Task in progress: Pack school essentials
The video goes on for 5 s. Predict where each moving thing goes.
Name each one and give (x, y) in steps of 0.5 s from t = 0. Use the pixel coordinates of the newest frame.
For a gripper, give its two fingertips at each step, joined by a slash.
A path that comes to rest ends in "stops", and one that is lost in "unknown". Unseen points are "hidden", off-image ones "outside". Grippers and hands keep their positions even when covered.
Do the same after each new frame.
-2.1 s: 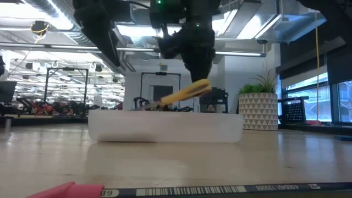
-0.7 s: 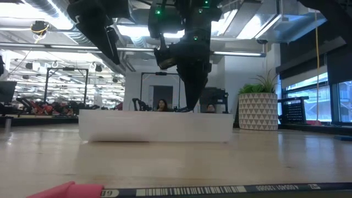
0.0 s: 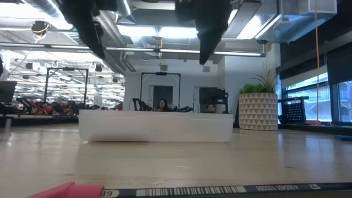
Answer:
robot's left gripper: (102, 58)/(96, 46) (58, 54)/(65, 31) outside outside outside outside outside outside outside outside outside
robot's right gripper: (203, 63)/(203, 64) (209, 39)/(207, 42) (207, 12)/(202, 19) (203, 0)/(197, 7) outside stops

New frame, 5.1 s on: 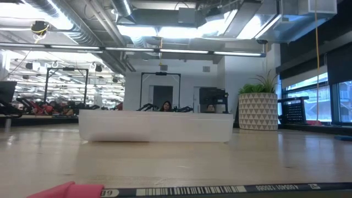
yellow and green crayon box: hidden hidden hidden hidden (31, 65) (98, 63) (135, 70) (129, 90) (129, 90) (128, 90) (128, 93)
robot's left gripper: outside outside outside outside (34, 87)/(6, 69) (116, 76)/(102, 70) (146, 79)/(139, 76) (142, 98)/(132, 98) stops

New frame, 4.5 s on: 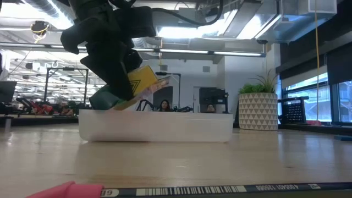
yellow and green crayon box: (128, 90) (128, 93) (127, 115) (127, 120) stops
robot's left gripper: (140, 98)/(131, 98) (140, 98)/(131, 98) (140, 99)/(127, 99) (131, 77)/(113, 67) (107, 32)/(77, 7) (92, 28)/outside (92, 28)/outside (90, 24)/outside (89, 16)/outside (91, 12)/outside (93, 9)/outside

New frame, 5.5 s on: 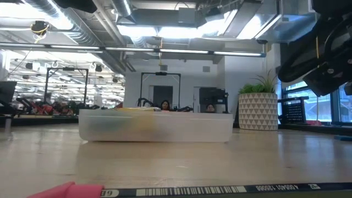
dark pencil with pink eraser: hidden hidden hidden hidden hidden (279, 80) (239, 83) (199, 87) (183, 88) (183, 88) hidden
robot's right gripper: outside outside outside outside (315, 102)/(312, 103) (210, 49)/(209, 51) (161, 20)/(161, 22) (154, 47)/(154, 48) (158, 55)/(158, 56) stops

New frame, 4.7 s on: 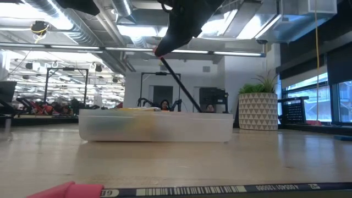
robot's left gripper: (96, 12)/outside (97, 13)/outside (97, 13)/outside (91, 13)/outside (102, 56)/(53, 11) (102, 92)/(17, 38) (112, 81)/outside (118, 121)/(36, 44) (122, 127)/(42, 70) (133, 126)/(63, 135) (134, 143)/(65, 174)
robot's right gripper: (158, 55)/(158, 56) (158, 55)/(158, 57) (166, 42)/(163, 43) outside/(182, 0) outside outside outside outside outside outside outside

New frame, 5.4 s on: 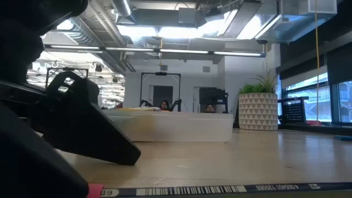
barcoded pencil with pink eraser: (190, 191) (190, 191) (190, 191) (190, 191) (190, 191) (190, 191) (190, 191) (190, 191) (190, 191) (192, 190) (198, 189)
robot's left gripper: (136, 162)/outside (129, 166)/outside (130, 167)/outside (128, 159)/outside (129, 157)/outside (129, 158)/outside (129, 162)/outside (127, 165)/outside (121, 170)/outside (119, 171)/outside (135, 160)/outside

